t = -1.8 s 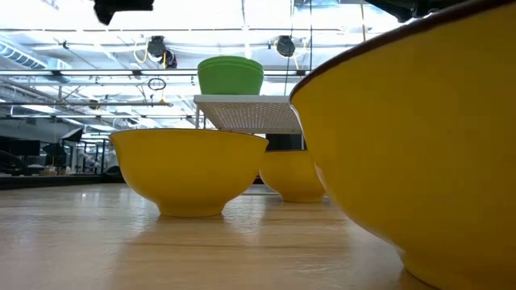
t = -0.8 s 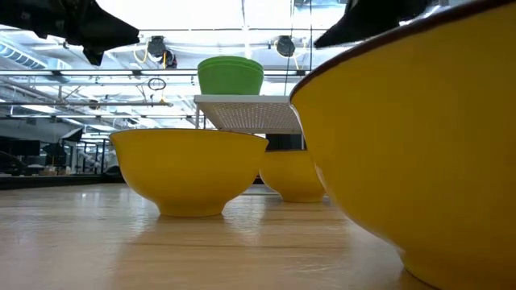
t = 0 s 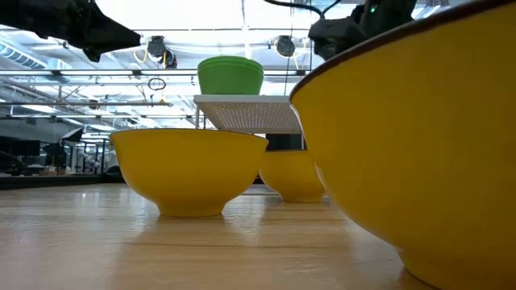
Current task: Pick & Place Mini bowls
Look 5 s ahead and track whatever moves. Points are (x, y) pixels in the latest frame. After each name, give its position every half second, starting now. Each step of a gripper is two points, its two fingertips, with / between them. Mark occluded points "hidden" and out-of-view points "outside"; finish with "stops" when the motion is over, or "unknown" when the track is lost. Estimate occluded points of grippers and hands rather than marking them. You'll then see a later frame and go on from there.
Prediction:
yellow bowl with floral interior: (302, 174) (304, 172) (306, 172) (307, 174) (309, 175) (307, 169) (306, 153) (303, 104) (307, 42) (311, 20) (309, 38)
robot's right gripper: (334, 122)/(345, 126) (340, 157)/(351, 160) (334, 162)/(343, 166) (330, 162)/(337, 164) (323, 158)/(324, 158) (314, 148)/(314, 148) (313, 120)/(313, 120) (308, 92)/(308, 92) (314, 26)/(314, 26) (314, 18)/(314, 18) (318, 50)/(318, 50)

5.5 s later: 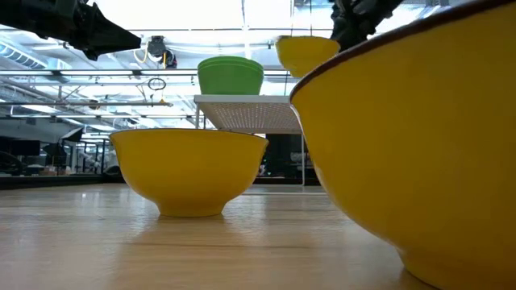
yellow bowl with floral interior: (308, 56) (305, 71) (307, 75) (308, 76) (308, 76) (306, 80) stops
robot's right gripper: (320, 54)/(320, 54) (316, 71)/(316, 71) (318, 72)/(318, 72) (320, 72)/(320, 72) (320, 73)/(320, 73) (319, 82)/(319, 82) (317, 80)/(317, 81) (315, 79)/(318, 82) (306, 72)/(314, 80) (298, 59)/(303, 67) (323, 28)/(323, 35)

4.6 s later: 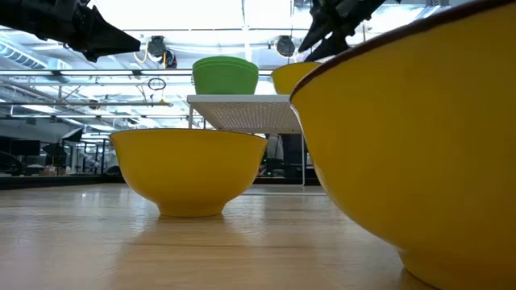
robot's right gripper: (298, 51)/(303, 59) (333, 37)/(333, 41) (340, 78)/(340, 78) (335, 80)/(335, 80) (326, 84)/(326, 84) (332, 50)/(332, 50) outside outside outside (414, 41)/(384, 79) (437, 106)/(405, 132)

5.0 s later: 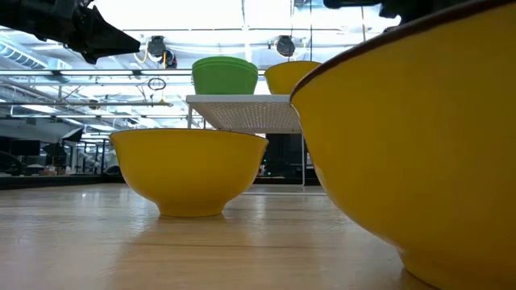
yellow bowl with floral interior: (472, 141) (472, 141) (472, 141) (472, 141) (502, 143) (472, 153) (442, 164) (435, 169) (445, 165) (451, 163) (447, 173)
robot's right gripper: (437, 106)/(405, 132) (462, 110)/(426, 139) (471, 131)/(431, 156) (457, 145)/(431, 160) (418, 154)/(417, 155) (418, 172)/(417, 172) (393, 162)/(393, 162) (423, 145)/(423, 145) (434, 128)/(434, 128) (448, 128)/(448, 128) (467, 157)/(467, 157)

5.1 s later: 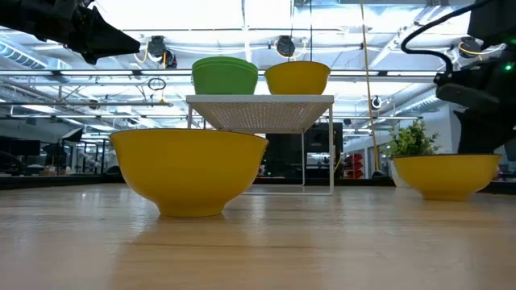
yellow bowl with floral interior: (447, 176) (422, 172) (404, 146) (393, 113) (383, 79) (373, 44) (354, 21) (335, 5) (313, 23) (292, 41) (301, 50)
robot's right gripper: (462, 161)/(463, 161) (434, 149)/(434, 149) (414, 123)/(414, 123) (407, 99)/(407, 99) (398, 75)/(398, 75) (388, 41)/(388, 41) (372, 12)/(372, 12) outside (319, 13)/(319, 13) (304, 45)/(304, 45) (312, 53)/(312, 53)

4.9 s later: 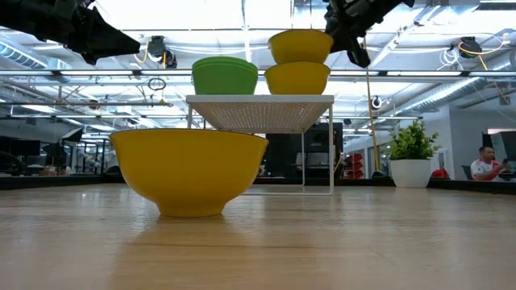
yellow bowl with floral interior: (301, 49) (301, 52) (300, 55) (300, 55) (300, 55) (300, 64) (300, 72) (298, 76) stops
robot's left gripper: (141, 49)/(141, 46) (141, 49)/(141, 46) (141, 49)/(141, 46) (141, 49)/(141, 46) (141, 49)/(141, 46) (141, 49)/(141, 46) (141, 49)/(141, 46) (141, 49)/(141, 46) (141, 49)/(141, 46) (142, 47)/(141, 44) outside
robot's right gripper: (311, 52)/(311, 52) (311, 54)/(311, 54) (310, 56)/(310, 56) (310, 57)/(310, 57) (310, 57)/(310, 57) (310, 66)/(310, 66) (312, 74)/(312, 74) (307, 72)/(307, 72) (305, 69)/(307, 72) (289, 44)/(293, 53) outside

